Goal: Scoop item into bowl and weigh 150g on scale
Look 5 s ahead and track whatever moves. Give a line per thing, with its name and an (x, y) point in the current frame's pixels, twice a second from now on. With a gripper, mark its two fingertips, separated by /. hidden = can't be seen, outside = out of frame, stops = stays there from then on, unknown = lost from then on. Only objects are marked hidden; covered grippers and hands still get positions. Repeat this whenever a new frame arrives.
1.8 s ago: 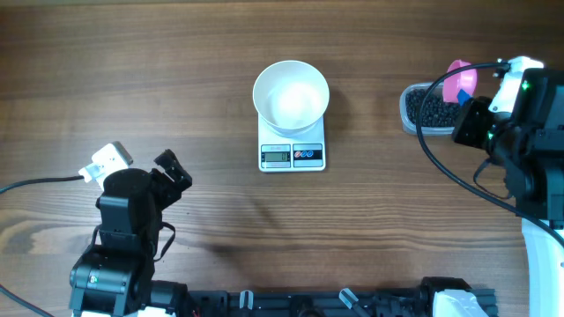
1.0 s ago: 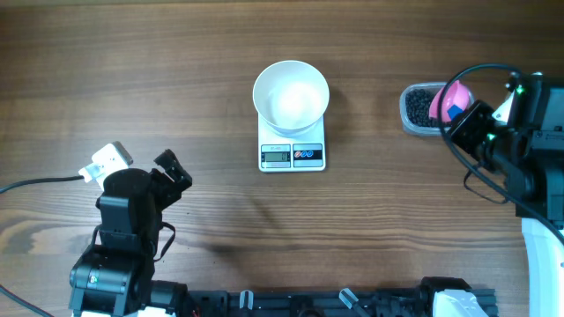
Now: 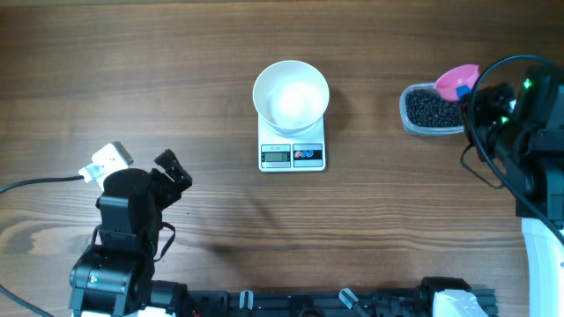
pink scoop with blue handle: (459, 85) (500, 59) (511, 52) (495, 53) (473, 57) (456, 60) (456, 60) (456, 58) (450, 70) stops
robot's left gripper: (130, 180)/(171, 153) (130, 180)/(171, 153) (130, 180)/(171, 153) (130, 180)/(171, 153) (130, 181)/(171, 154) (185, 169)/(228, 170) (197, 164)/(238, 173) (213, 153)/(257, 163) (230, 124)/(271, 145) (235, 126)/(276, 148) (235, 132)/(275, 155)
robot's right gripper: (469, 97)/(470, 99) (498, 82)/(500, 83) (506, 76)/(508, 77) (491, 78)/(493, 79) (466, 78)/(468, 79) (463, 85)/(466, 86) (463, 85)/(466, 86) (464, 83)/(466, 84) (455, 97)/(458, 97) (457, 89)/(460, 90) (457, 89)/(460, 90)

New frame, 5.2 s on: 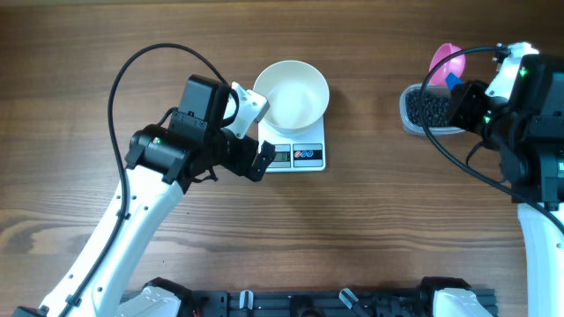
pink scoop with blue handle: (449, 69) (448, 71) (454, 72) (456, 80) (461, 71) (472, 61) (494, 59) (517, 58) (508, 66) (482, 77) (464, 87)
robot's right gripper: (457, 90)/(459, 91) (457, 92)/(459, 93) (462, 93)/(464, 93) (464, 100)/(466, 100) (468, 90)/(470, 90) (478, 84)/(481, 85) (496, 78)/(497, 79) (516, 77)/(518, 79) (502, 87)/(505, 88) (478, 93)/(481, 93) (466, 105)/(469, 104)

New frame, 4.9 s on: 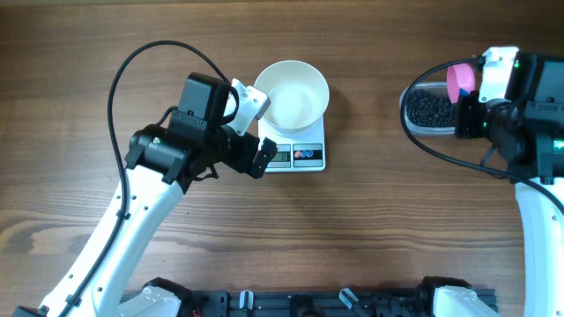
pink scoop with blue handle: (462, 85) (474, 94) (463, 99) (457, 103) (456, 106) (451, 107) (450, 109) (446, 113) (443, 114) stops
robot's right gripper: (468, 102)/(471, 102) (480, 111)/(483, 111) (464, 114)/(466, 114) (466, 112)/(469, 112) (462, 117)/(464, 117) (451, 121)/(453, 121) (461, 124)/(463, 124) (453, 127)/(455, 127) (451, 125)/(453, 125) (448, 125)/(450, 125) (444, 124)/(445, 124)

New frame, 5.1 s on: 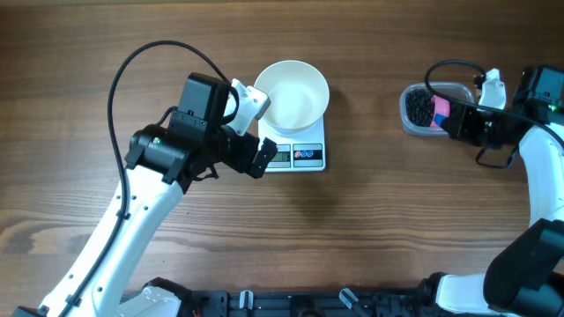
robot's right gripper: (443, 124)/(445, 125) (443, 125)/(445, 126) (451, 127)/(453, 128) (450, 126)/(452, 127) (451, 124)/(452, 125) (450, 123)/(452, 124) (451, 122)/(452, 122) (450, 123)/(451, 124) (450, 122)/(451, 123) (450, 122)/(451, 123) (457, 126)/(458, 127)

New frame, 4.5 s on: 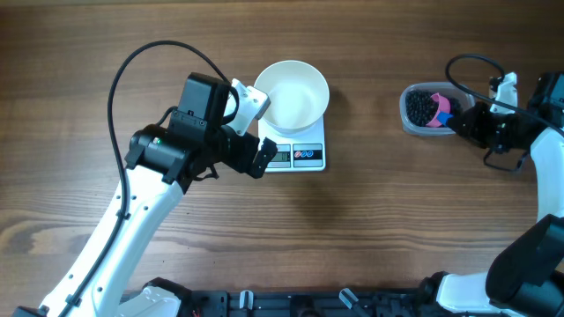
pink scoop with blue handle: (440, 111) (440, 111) (440, 112) (441, 112) (440, 111) (440, 110) (443, 109) (446, 107) (459, 98) (461, 84) (417, 75)
robot's right gripper: (450, 122)/(451, 123) (457, 126)/(458, 127) (452, 126)/(452, 126) (456, 125)/(457, 126) (454, 123)/(455, 124) (454, 123)/(455, 124) (459, 123)/(460, 124) (469, 122)/(469, 123) (485, 119)/(485, 120) (488, 109)/(487, 110) (444, 99)/(443, 100)

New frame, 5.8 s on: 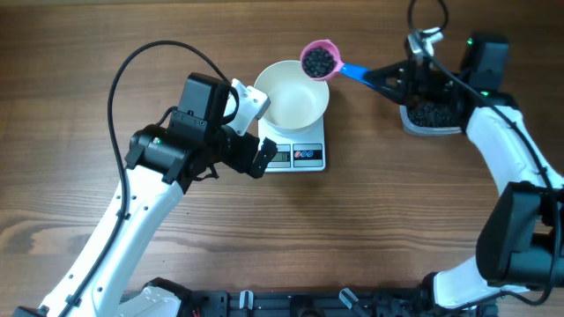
pink scoop with blue handle: (330, 63) (314, 62) (313, 69) (308, 69) (305, 69) (305, 67) (304, 66) (304, 65) (354, 34) (412, 43) (451, 94)
robot's right gripper: (365, 78)/(364, 79) (345, 77)/(345, 77) (339, 83)/(340, 83) (329, 84)/(330, 83) (337, 80)/(339, 79) (330, 85)/(331, 84) (333, 83)/(334, 82) (327, 84)/(328, 82) (343, 56)/(345, 55) (485, 89)/(487, 90) (468, 116)/(471, 116)

